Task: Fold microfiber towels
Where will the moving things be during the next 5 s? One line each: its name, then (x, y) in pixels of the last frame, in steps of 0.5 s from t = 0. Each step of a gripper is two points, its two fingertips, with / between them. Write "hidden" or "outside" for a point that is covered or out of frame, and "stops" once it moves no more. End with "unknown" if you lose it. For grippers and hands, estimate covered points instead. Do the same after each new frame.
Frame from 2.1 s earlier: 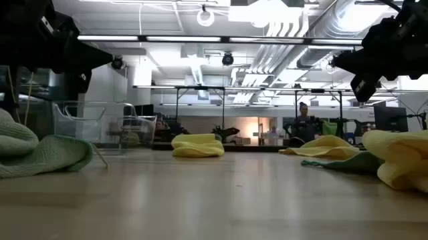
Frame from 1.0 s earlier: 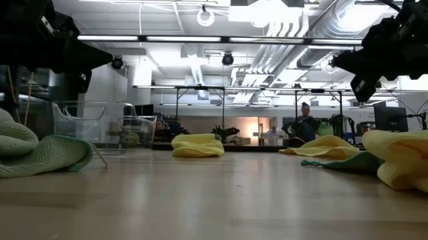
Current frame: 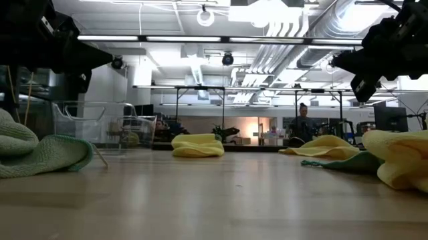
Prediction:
robot's left gripper: (113, 59)/(113, 59) (113, 59)/(113, 59) (113, 59)/(113, 59) (113, 59)/(113, 59) (113, 59)/(113, 59) (113, 59)/(113, 59) (113, 59)/(113, 59) (113, 59)/(113, 59) (113, 59)/(113, 59) (110, 16)/(110, 16) (164, 29)/(165, 26)

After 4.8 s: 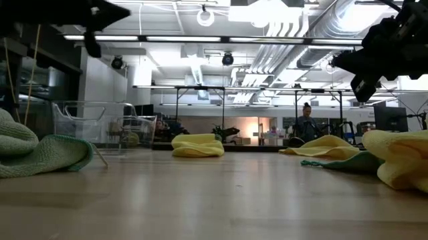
yellow microfiber towel: (197, 145) (197, 145) (197, 145) (198, 144) (198, 141) (194, 131) (214, 110) (236, 95) (235, 97) (235, 99) (234, 96)
robot's left gripper: (135, 15)/(135, 14) (198, 69)/(202, 63) (195, 142)/(197, 143) (191, 151)/(193, 155) (207, 119)/(207, 119) (196, 61)/(196, 61) (222, 57)/(222, 57) (233, 20)/(233, 20) (231, 31)/(231, 31) (228, 39)/(228, 39) (232, 30)/(232, 30)
robot's right gripper: (335, 64)/(335, 64) (335, 64)/(335, 64) (335, 64)/(335, 64) (335, 64)/(335, 64) (335, 64)/(335, 64) (335, 65)/(335, 65) (324, 61)/(324, 61) (326, 42)/(326, 42) (297, 48)/(299, 58) (265, 66)/(266, 75) (247, 97)/(249, 97)

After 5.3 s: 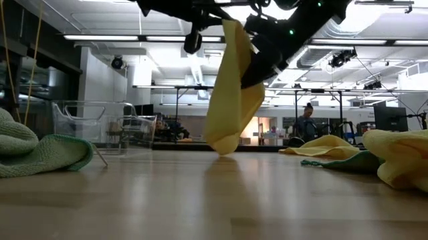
yellow microfiber towel: (233, 93) (236, 115) (239, 137) (240, 141) (241, 140) (241, 140) (241, 135) (236, 111) (234, 81) (247, 103) (235, 128)
robot's left gripper: (234, 22)/(234, 22) (231, 38)/(231, 38) (232, 108)/(232, 108) (223, 120)/(223, 120) (226, 119)/(226, 119) (226, 119)/(226, 119) (228, 115)/(228, 115) (224, 59)/(224, 59) (217, 20)/(217, 20) (216, 36)/(216, 36) (202, 96)/(202, 96)
robot's right gripper: (239, 86)/(243, 86) (245, 59)/(249, 59) (256, 70)/(259, 70) (265, 100)/(267, 100) (263, 112)/(266, 113) (265, 134)/(267, 133) (268, 136)/(268, 135) (261, 72)/(261, 72) (270, 24)/(270, 24) (279, 33)/(279, 33) (260, 101)/(260, 101)

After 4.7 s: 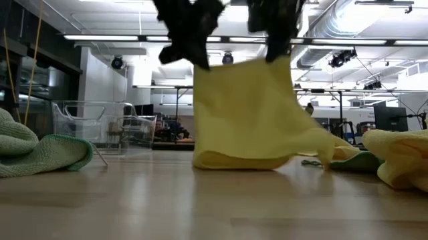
yellow microfiber towel: (250, 121) (225, 133) (228, 134) (231, 135) (234, 134) (234, 136) (234, 138) (238, 149) stops
robot's left gripper: (206, 77)/(206, 77) (202, 102)/(202, 102) (203, 111)/(203, 111) (205, 113)/(205, 113) (202, 117)/(202, 117) (196, 124)/(196, 124) (196, 125)/(196, 125) (193, 125)/(195, 122) (199, 109)/(203, 103) (209, 110)/(214, 102) (207, 133)/(209, 132)
robot's right gripper: (270, 66)/(270, 66) (255, 111)/(255, 111) (251, 112)/(251, 112) (259, 114)/(259, 114) (263, 111)/(263, 111) (267, 116)/(267, 116) (268, 125)/(268, 125) (271, 123)/(273, 125) (270, 102)/(271, 109) (267, 120)/(277, 129) (266, 138)/(277, 148)

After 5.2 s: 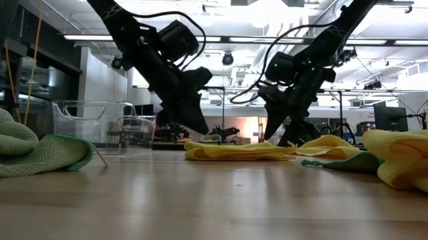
yellow microfiber towel: (239, 151) (241, 152) (242, 152) (275, 147) (274, 145) (271, 144) (271, 141) (273, 139) (263, 141) (248, 143) (244, 144)
robot's left gripper: (207, 134)/(207, 134) (198, 160)/(198, 160) (196, 162)/(196, 162) (226, 134)/(226, 134) (221, 146)/(222, 146) (208, 157)/(208, 157) (206, 154)/(206, 154) (226, 162)/(226, 162) (229, 161)/(229, 161) (220, 156)/(220, 156) (211, 137)/(211, 137)
robot's right gripper: (266, 140)/(277, 150) (266, 149)/(279, 159) (266, 156)/(269, 158) (294, 139)/(294, 139) (287, 130)/(287, 130) (286, 130)/(286, 130) (283, 123)/(283, 123) (269, 117)/(269, 117) (253, 130)/(253, 130) (232, 112)/(242, 123) (240, 90)/(250, 105)

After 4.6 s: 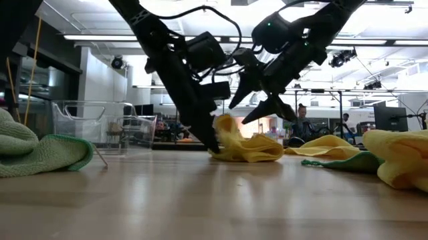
yellow microfiber towel: (245, 143) (243, 144) (242, 145) (237, 146) (227, 147) (221, 145) stops
robot's left gripper: (217, 151)/(217, 151) (213, 125)/(213, 125) (254, 112)/(254, 112) (226, 146)/(226, 146) (218, 138)/(218, 138) (206, 128)/(206, 128) (214, 130)/(214, 130) (221, 122)/(223, 120) (223, 143)/(230, 138) (220, 146)/(224, 143) (215, 156)/(219, 155)
robot's right gripper: (230, 108)/(242, 122) (246, 91)/(257, 104) (264, 101)/(272, 111) (264, 101)/(272, 111) (267, 105)/(278, 117) (250, 136)/(263, 147) (249, 133)/(261, 144) (260, 104)/(270, 116) (264, 101)/(274, 113) stops

